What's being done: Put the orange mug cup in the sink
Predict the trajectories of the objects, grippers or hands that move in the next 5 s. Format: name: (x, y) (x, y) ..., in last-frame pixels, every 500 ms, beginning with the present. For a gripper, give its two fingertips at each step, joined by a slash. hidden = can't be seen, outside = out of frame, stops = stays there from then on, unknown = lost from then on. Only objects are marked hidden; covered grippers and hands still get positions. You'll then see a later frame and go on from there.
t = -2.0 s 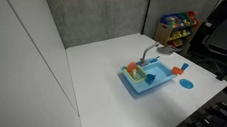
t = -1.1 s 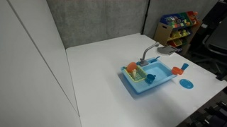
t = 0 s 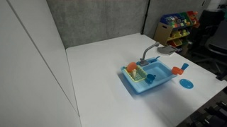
gripper: (202, 46)/(190, 49) (193, 54)/(182, 56) (191, 57)/(180, 60) (194, 62)/(182, 64) (194, 62)/(182, 64) (192, 64)/(180, 66) (188, 66)/(177, 69) (184, 68)/(174, 70) (183, 68)/(173, 70) (181, 69)/(171, 71) (179, 71)/(172, 72)

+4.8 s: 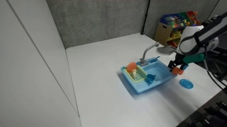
orange mug: (176, 71) (176, 67) (174, 65) (168, 67) (163, 69) (160, 70) (158, 71) (156, 72) stops
gripper: (181, 70)/(171, 72) (179, 70)/(173, 71) (177, 63)/(170, 65) (170, 66)/(164, 68) (165, 68)/(159, 70) (160, 68)/(155, 70) (158, 70)/(153, 72) (159, 71)/(153, 73) (161, 67)/(153, 70) (166, 62)/(157, 65) (176, 59)/(166, 63)

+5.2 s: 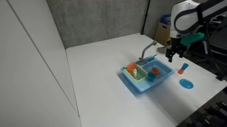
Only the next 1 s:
gripper: (181, 58)/(171, 62) (194, 49)/(182, 54) (209, 34)/(196, 39)

